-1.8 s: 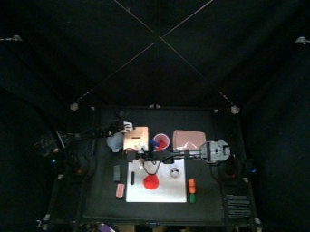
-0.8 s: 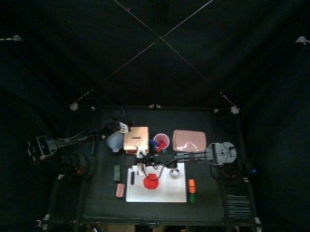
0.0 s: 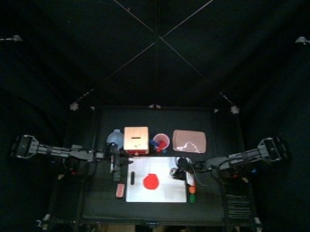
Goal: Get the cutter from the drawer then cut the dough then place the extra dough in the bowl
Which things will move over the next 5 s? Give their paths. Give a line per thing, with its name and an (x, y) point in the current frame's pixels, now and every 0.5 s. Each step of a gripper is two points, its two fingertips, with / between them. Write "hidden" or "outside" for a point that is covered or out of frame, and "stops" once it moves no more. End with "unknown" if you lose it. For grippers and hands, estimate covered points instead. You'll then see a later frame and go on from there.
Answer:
round metal cutter: (174, 172) (174, 172) (174, 172) (165, 174) (156, 176) (153, 178) stops
robot's right gripper: (177, 182)/(176, 174) (181, 176)/(180, 167) (176, 176)/(176, 168) (168, 175)/(168, 170) (155, 182)/(154, 177) (153, 186)/(152, 180) (152, 188)/(151, 179) (152, 188)/(151, 179) (152, 186)/(151, 181) stops

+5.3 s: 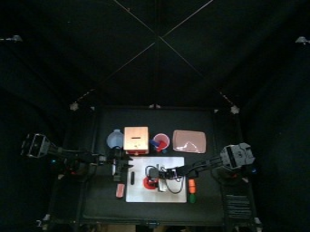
robot's left gripper: (132, 158)/(132, 168) (133, 162)/(132, 173) (140, 175)/(139, 187) (142, 176)/(142, 188) (145, 175)/(145, 186) (146, 176)/(147, 186) stops
robot's right gripper: (149, 189)/(148, 178) (159, 184)/(158, 174) (158, 187)/(157, 177) (157, 189)/(156, 179) (156, 189)/(155, 179) (155, 190)/(154, 180) (155, 188)/(154, 181) stops

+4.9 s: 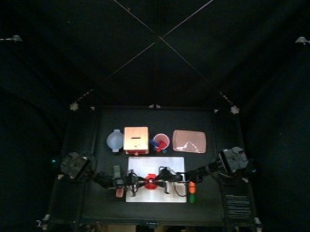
robot's right gripper: (154, 189)/(154, 182) (154, 189)/(154, 182) (154, 189)/(154, 182) (154, 189)/(154, 182) (154, 190)/(153, 182) (154, 191)/(153, 182) (154, 191)/(153, 181) (154, 190)/(153, 180) (155, 187)/(154, 176) stops

